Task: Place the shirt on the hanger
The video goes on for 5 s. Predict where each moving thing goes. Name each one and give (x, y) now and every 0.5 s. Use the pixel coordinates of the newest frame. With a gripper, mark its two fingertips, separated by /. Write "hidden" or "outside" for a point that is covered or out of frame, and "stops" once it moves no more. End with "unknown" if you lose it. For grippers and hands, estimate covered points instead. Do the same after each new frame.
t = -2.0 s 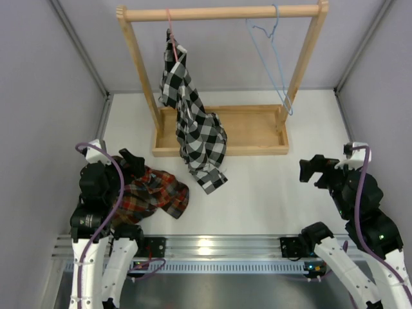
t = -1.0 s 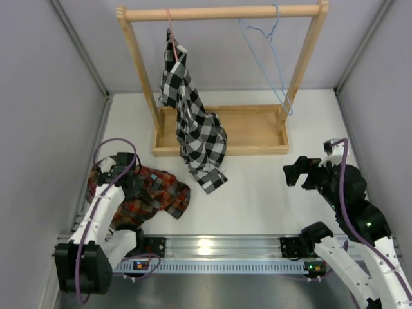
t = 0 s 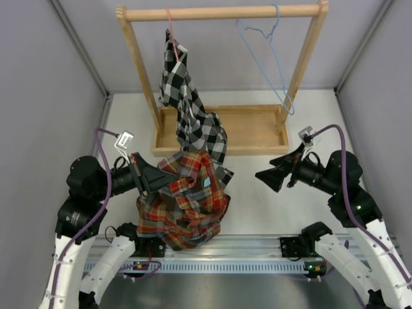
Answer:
red plaid shirt: (184, 203) (184, 203) (189, 201) (203, 194) (255, 190) (268, 204) (271, 204) (272, 203) (274, 195) (269, 189) (272, 195)
robot's left gripper: (177, 175)/(177, 175) (178, 178)/(178, 179) (179, 180)/(179, 180) (175, 177)/(182, 184) (170, 167)/(182, 172) (202, 209)/(216, 218) (238, 187)/(255, 204) (265, 170)/(275, 187) (249, 156)/(249, 156) (284, 212)/(284, 212) (246, 187)/(266, 205)
robot's right gripper: (256, 173)/(269, 162) (224, 206)/(228, 194) (207, 187)/(211, 182) (241, 159)/(242, 158) (301, 126)/(302, 125) (269, 182)/(270, 181) (310, 167)/(311, 167) (317, 164)/(318, 164) (309, 155)/(310, 155) (325, 130)/(326, 129) (314, 133)/(315, 133)

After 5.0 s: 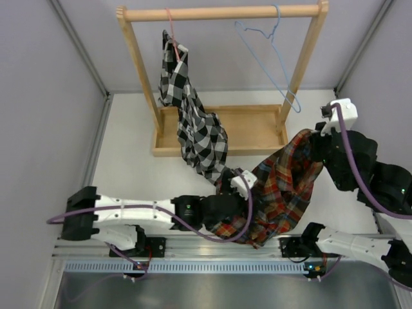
red plaid shirt: (272, 195) (269, 195) (261, 190) (237, 185) (234, 191) (233, 194) stops
robot's left gripper: (243, 186)/(263, 204) (228, 203)/(240, 218) (206, 175)/(206, 175) (156, 175)/(156, 175) (158, 184)/(180, 181) (185, 177)/(206, 184) (225, 172)/(245, 182) (256, 168)/(271, 171) (252, 160)/(261, 161) (259, 166)/(260, 166) (246, 168)/(251, 170)
robot's right gripper: (313, 133)/(314, 133) (306, 131)/(307, 131) (301, 128)/(302, 128) (313, 120)/(314, 120) (291, 130)/(292, 130) (281, 142)/(281, 142) (280, 145)/(281, 145) (282, 139)/(283, 140) (280, 140)/(281, 140) (280, 141)/(280, 141) (275, 146)/(276, 146)

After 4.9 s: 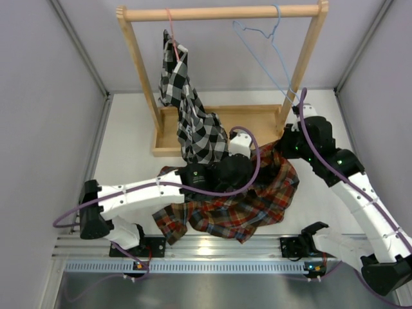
blue wire hanger: (270, 56) (270, 56) (271, 56) (270, 56) (270, 56) (271, 56) (269, 56) (266, 55) (271, 51) (276, 86) (282, 166)
robot's left gripper: (247, 168)/(251, 169) (247, 178)/(256, 182) (243, 173)/(256, 178) (249, 175)/(249, 175) (242, 171)/(242, 171) (241, 174)/(241, 174) (241, 181)/(241, 181) (240, 183)/(240, 183) (237, 184)/(237, 184) (228, 173)/(228, 173) (225, 156)/(225, 156)
robot's right gripper: (276, 145)/(277, 145) (273, 148)/(273, 148) (272, 149)/(272, 149) (271, 149)/(272, 149) (260, 152)/(277, 147) (287, 109)/(311, 103) (279, 85)/(291, 79) (277, 81)/(278, 80) (282, 64)/(282, 64) (289, 100)/(290, 99) (303, 184)/(303, 184)

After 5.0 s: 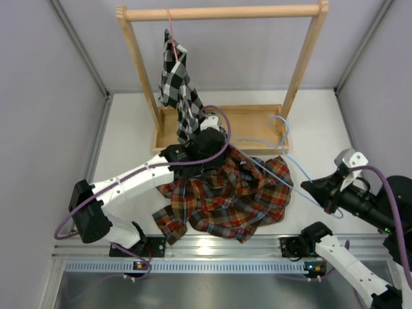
red plaid shirt: (225, 195) (225, 194) (225, 193) (222, 197) (213, 200) (206, 201) (203, 200) (202, 199) (202, 199) (203, 198) (201, 195)
blue wire hanger: (281, 165) (296, 174) (285, 174) (254, 184) (233, 181) (220, 172) (214, 169) (210, 171) stops
robot's left gripper: (224, 157)/(224, 157) (233, 155)/(233, 155) (241, 157)/(241, 157) (221, 174)/(221, 174) (195, 175)/(195, 175) (188, 176)/(188, 176) (183, 165)/(183, 165) (184, 164)/(184, 164) (185, 168)/(185, 168) (182, 155)/(199, 173) (156, 132)/(177, 159)
robot's right gripper: (301, 183)/(302, 182) (313, 191)/(313, 191) (301, 188)/(302, 188) (277, 200)/(277, 200) (265, 205)/(265, 204) (242, 174)/(242, 173) (225, 179)/(225, 178) (217, 181)/(217, 180) (210, 183)/(210, 182) (211, 183)/(211, 182) (215, 186)/(215, 186)

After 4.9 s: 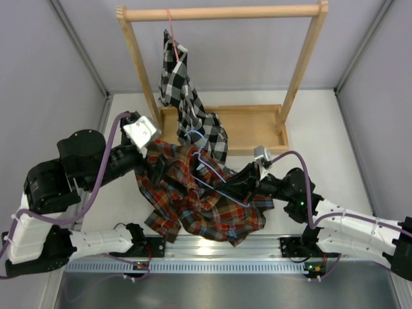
red plaid shirt: (201, 194) (199, 197) (200, 200) (200, 202) (199, 204) (198, 205) (200, 205) stops
blue wire hanger: (208, 173) (217, 182) (221, 189) (223, 195) (225, 198) (221, 185) (219, 177) (216, 164) stops
robot's left gripper: (157, 132)/(178, 158) (186, 137)/(194, 170) (204, 155)/(206, 176) (205, 172)/(205, 183) (206, 189)/(205, 190) (202, 182)/(202, 184) (202, 173)/(203, 174) (203, 167)/(204, 168) stops
robot's right gripper: (215, 186)/(215, 185) (226, 195)/(226, 195) (230, 203)/(230, 202) (232, 207)/(232, 206) (235, 210)/(235, 209) (243, 205)/(246, 178) (243, 192)/(250, 185) (229, 195)/(236, 193) (219, 208)/(223, 207) (219, 196)/(221, 196) (219, 197)/(220, 197)

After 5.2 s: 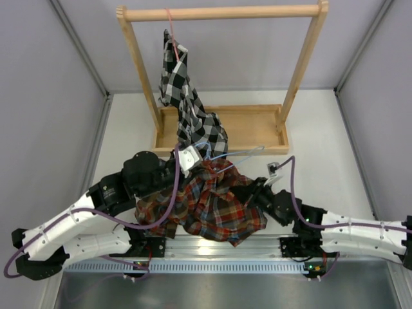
red plaid shirt: (202, 203) (207, 200) (208, 199) (210, 194) (212, 193) (220, 206) (226, 214) (228, 214) (232, 208) (242, 201) (245, 201)
blue wire hanger: (217, 163) (210, 172) (211, 169) (215, 160) (218, 168) (237, 195) (249, 209) (254, 211) (269, 203) (294, 193) (299, 191)
robot's left gripper: (204, 167)/(205, 168) (195, 178)/(196, 179) (195, 179)/(195, 180) (207, 161)/(207, 162) (207, 173)/(207, 174) (234, 202)/(234, 203) (236, 212)/(236, 213) (236, 205)/(234, 217) (189, 157)/(204, 181) (180, 165)/(196, 177) (179, 153)/(179, 153)
robot's right gripper: (232, 186)/(232, 186) (258, 159)/(258, 159) (257, 155)/(258, 155) (221, 188)/(221, 188) (260, 191)/(266, 180) (246, 203)/(250, 178) (237, 202)/(238, 186) (234, 192)/(234, 191) (257, 175)/(258, 175) (288, 160)/(289, 159) (300, 162)/(301, 162)

